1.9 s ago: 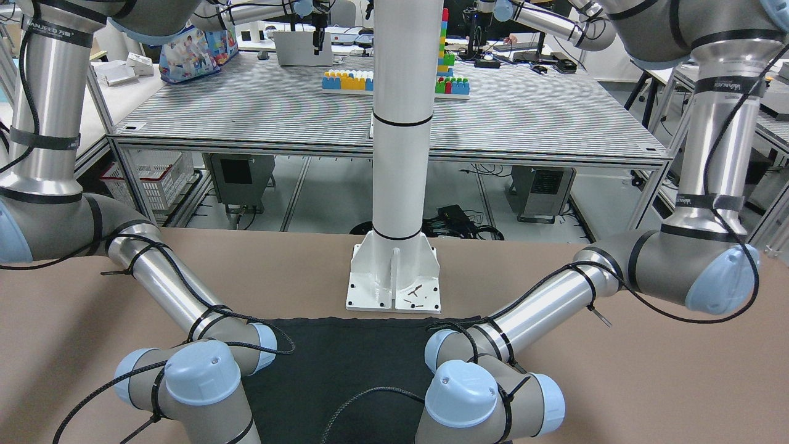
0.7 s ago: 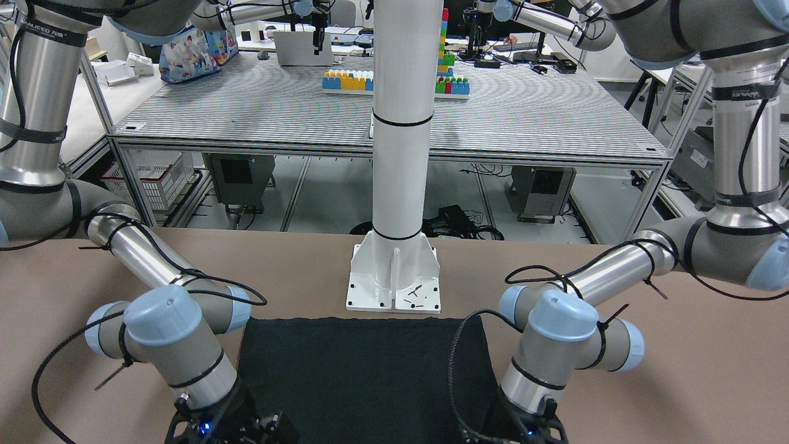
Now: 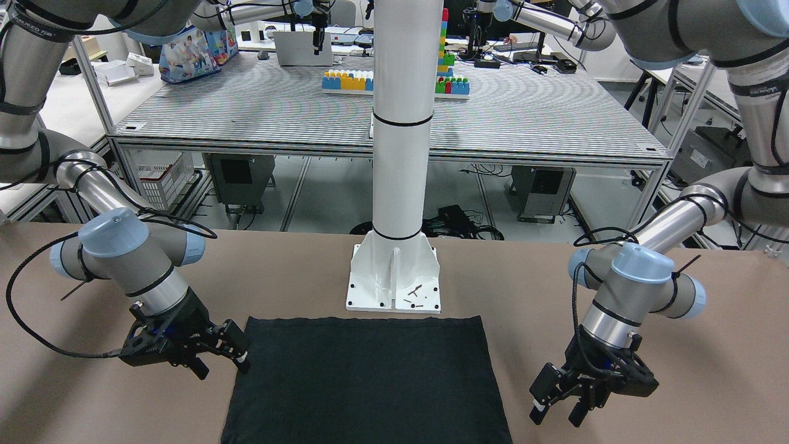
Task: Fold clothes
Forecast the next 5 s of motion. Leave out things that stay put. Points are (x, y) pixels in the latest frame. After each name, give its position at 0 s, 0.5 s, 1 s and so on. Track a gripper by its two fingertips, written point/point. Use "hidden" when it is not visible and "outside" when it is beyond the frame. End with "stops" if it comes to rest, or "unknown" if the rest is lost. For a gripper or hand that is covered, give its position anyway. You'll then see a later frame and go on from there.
left gripper: (245, 369)/(203, 376) (253, 351)/(214, 358) (261, 333)/(225, 340) (269, 315)/(236, 322) (271, 313)/(238, 321) (270, 313)/(246, 319) (267, 313)/(258, 317) (267, 312)/(263, 314) stops
right gripper: (535, 421)/(574, 423) (531, 400)/(570, 403) (528, 379)/(566, 384) (524, 358)/(561, 364) (524, 357)/(561, 364) (521, 355)/(558, 361) (517, 351)/(553, 358) (503, 339)/(538, 347) (483, 320)/(514, 330) (472, 314)/(502, 324) (466, 314)/(496, 323)

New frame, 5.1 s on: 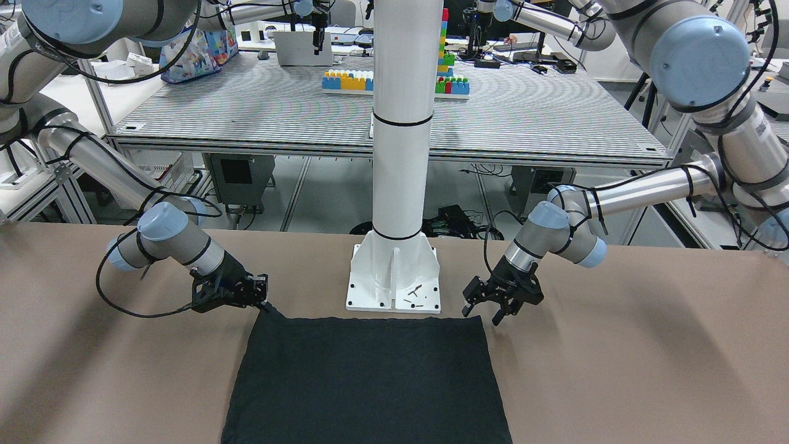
black t-shirt: (366, 382) (366, 382) (366, 381) (366, 379) (364, 375) (365, 363) (365, 373) (365, 390) (366, 409) (367, 428) (369, 434)
left gripper: (269, 308)/(265, 311) (267, 307)/(264, 309) (266, 305)/(262, 308) (264, 300)/(260, 302) (260, 287)/(256, 290) (262, 259)/(259, 263) (250, 286)/(246, 291) (233, 332)/(228, 337) outside outside outside
right gripper: (465, 314)/(494, 323) (467, 315)/(486, 321) (469, 315)/(478, 319) (471, 310)/(475, 313) (475, 296)/(477, 299) (478, 269)/(480, 272) (492, 290)/(495, 295) (510, 328)/(514, 334) outside outside outside

